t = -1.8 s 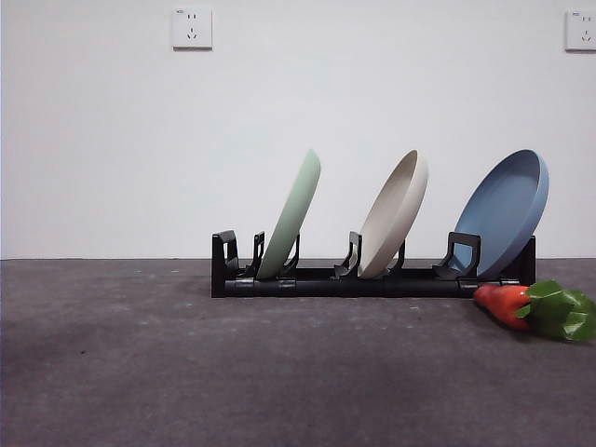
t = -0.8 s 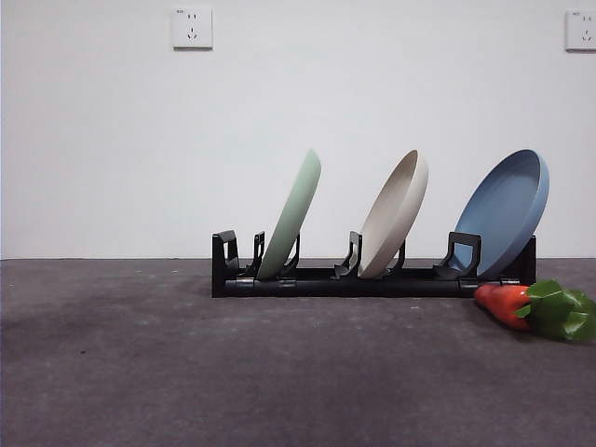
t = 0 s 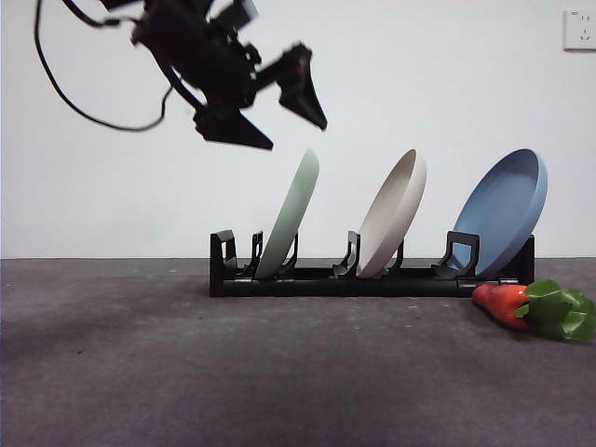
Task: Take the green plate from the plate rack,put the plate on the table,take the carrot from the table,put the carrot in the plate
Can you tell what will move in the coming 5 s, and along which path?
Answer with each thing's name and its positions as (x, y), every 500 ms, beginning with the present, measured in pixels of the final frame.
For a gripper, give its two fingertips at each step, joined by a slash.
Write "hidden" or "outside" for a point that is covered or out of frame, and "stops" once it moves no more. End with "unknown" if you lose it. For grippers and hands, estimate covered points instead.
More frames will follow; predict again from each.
green plate: (290, 215) (290, 215) (290, 211) (281, 153) (264, 117) (262, 230) (288, 324) (290, 330) stops
orange carrot with green leaves: (536, 310) (536, 310) (536, 310) (536, 310) (536, 310) (536, 310) (536, 310) (536, 310) (535, 310) (530, 308) (485, 225)
left gripper: (272, 147)/(325, 129) (293, 196)/(348, 186) (301, 185)/(323, 186) (287, 113)/(306, 117) (276, 83)/(290, 91) (280, 227)/(287, 244) (299, 327)/(309, 358) (307, 331)/(319, 374) outside outside outside
right gripper: outside outside outside outside outside outside outside outside (493, 243)/(569, 254) (494, 316)/(537, 300) (449, 230)/(488, 214)

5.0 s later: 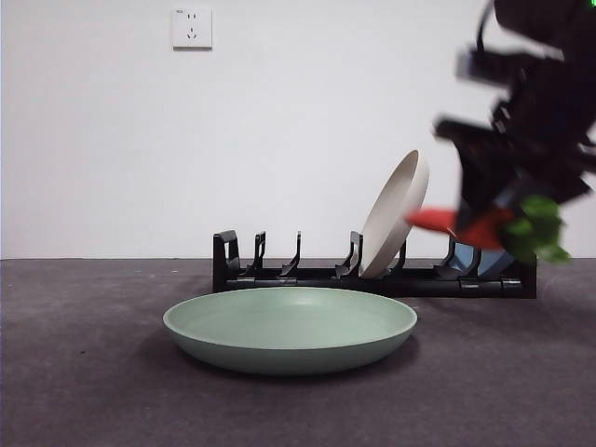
orange carrot with green leaves: (494, 229) (374, 274) (332, 318) stops
right gripper: (457, 235)/(495, 218) (338, 284)/(382, 269) (293, 304)/(353, 301) (343, 193)/(434, 219) outside outside outside outside outside outside outside

